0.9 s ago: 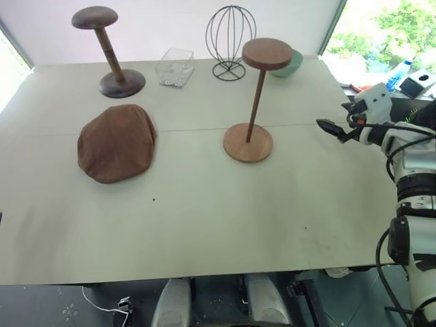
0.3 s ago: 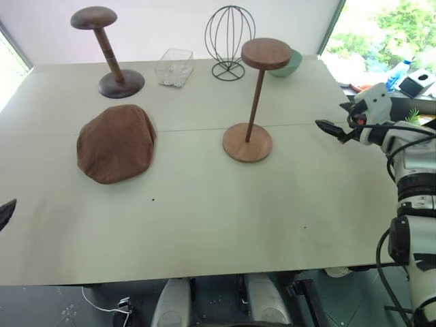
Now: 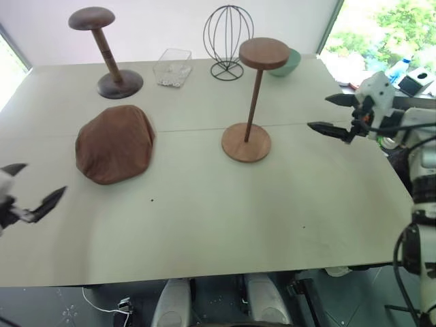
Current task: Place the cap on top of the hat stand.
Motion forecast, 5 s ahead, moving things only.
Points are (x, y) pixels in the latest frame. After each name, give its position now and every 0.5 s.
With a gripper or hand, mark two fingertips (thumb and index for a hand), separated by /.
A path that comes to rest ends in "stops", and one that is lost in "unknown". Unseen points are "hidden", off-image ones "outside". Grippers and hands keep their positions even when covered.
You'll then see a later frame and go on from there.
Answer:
brown flat cap: (116, 144) (116, 144) (116, 144) (119, 95) (122, 46) (199, 18) (273, 22) (269, 63) (265, 75) stops
left gripper: (28, 164)/(67, 186) (87, 165)/(109, 193) (111, 151)/(128, 176) (103, 100)/(114, 116) (95, 49)/(100, 57) (161, 15)/(163, 20) (234, 16)/(234, 21) (246, 55)/(245, 68) (240, 55)/(241, 103) (201, 69)/(202, 110) (162, 84)/(163, 116)
right gripper: (325, 99)/(307, 123) (293, 130)/(294, 171) (291, 126)/(291, 168) (305, 106)/(300, 147) (319, 86)/(309, 126) (332, 74)/(318, 114) (343, 69)/(325, 109) (339, 68)/(320, 108) (329, 69)/(310, 110) (307, 71)/(284, 113) (285, 73)/(258, 116)
human hand: outside (427, 227)/(420, 260) (431, 234)/(425, 265) (432, 236)/(425, 266) (433, 238)/(425, 267) (432, 235)/(424, 265) (431, 231)/(422, 263) (433, 233)/(424, 265) (433, 233)/(424, 265) outside outside

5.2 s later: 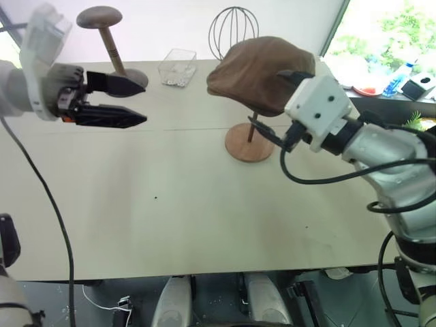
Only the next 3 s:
brown flat cap: (262, 75) (261, 73) (260, 72) (261, 74) (262, 75) (250, 76) (249, 76)
left gripper: (146, 90)/(147, 119) (150, 76)/(153, 106) (152, 69)/(156, 99) (147, 62)/(152, 91) (141, 54)/(149, 82) (137, 50)/(145, 78) (130, 49)/(139, 77)
right gripper: (277, 74)/(248, 117) (269, 81)/(255, 107) (257, 89)/(259, 95) (268, 89)/(270, 101) (280, 89)/(282, 108) (319, 64)/(304, 96) (385, 28)/(365, 65)
human hand: outside outside (428, 228)/(418, 261) outside outside outside (422, 221)/(414, 253)

